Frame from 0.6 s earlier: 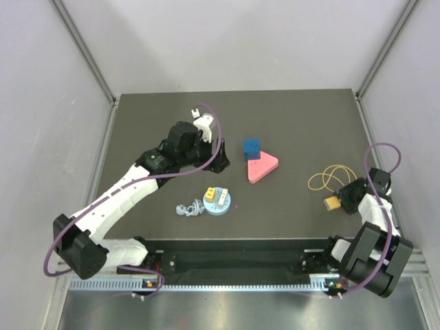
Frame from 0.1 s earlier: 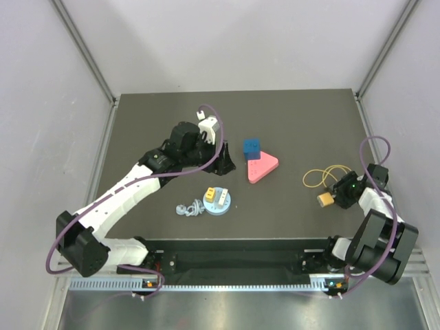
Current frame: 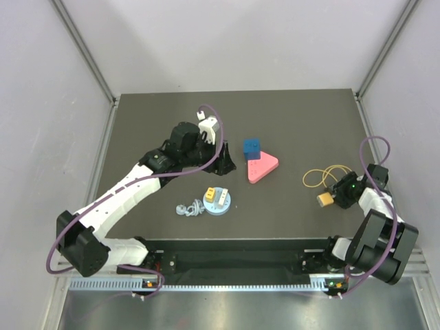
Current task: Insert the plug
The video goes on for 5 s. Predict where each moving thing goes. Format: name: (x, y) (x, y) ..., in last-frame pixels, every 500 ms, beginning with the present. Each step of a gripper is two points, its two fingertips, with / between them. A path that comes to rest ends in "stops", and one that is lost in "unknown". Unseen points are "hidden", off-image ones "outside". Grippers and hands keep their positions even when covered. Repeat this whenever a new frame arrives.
yellow plug with cable: (325, 199) (318, 200) (311, 200) (299, 190) (295, 176) (295, 172) (295, 174) (288, 178) (284, 176) (284, 174) (315, 132)
robot's left gripper: (221, 162)/(236, 167) (227, 162)/(239, 166) (234, 168)/(245, 171) (248, 170)/(256, 171) (267, 179)/(274, 181) (283, 168)/(289, 172) (288, 174)/(290, 175) (280, 175)/(281, 175) (276, 174)/(277, 175) (277, 172)/(278, 172) (244, 155)/(257, 156)
robot's right gripper: (326, 191)/(332, 199) (320, 195)/(323, 199) (312, 191)/(316, 195) (301, 180)/(303, 184) (297, 166)/(299, 169) (296, 162)/(297, 165) (292, 159)/(295, 165) (286, 168)/(288, 169) (284, 170)/(285, 170) (283, 171)/(284, 171) (315, 138)/(319, 141)

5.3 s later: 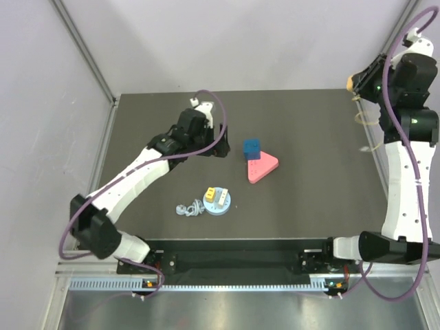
yellow plug with cable: (353, 83) (296, 155) (267, 174) hidden (256, 168) (256, 169) hidden hidden hidden hidden (254, 171)
robot's left gripper: (207, 147)/(229, 149) (188, 157)/(212, 162) (184, 159)/(207, 164) (181, 160)/(204, 166) (178, 159)/(202, 164) (178, 160)/(201, 165) (177, 160)/(201, 165) (177, 159)/(201, 164) (177, 160)/(201, 165) (180, 160)/(203, 166) (189, 153)/(212, 159)
robot's right gripper: (355, 78)/(361, 81) (284, 173)/(290, 173) (265, 167)/(270, 167) (250, 161)/(256, 160) (256, 165)/(261, 165) (254, 164)/(260, 164) (254, 165)/(259, 164) (253, 166)/(259, 165) (252, 169)/(258, 169) (244, 167)/(261, 164) (263, 153)/(289, 154)

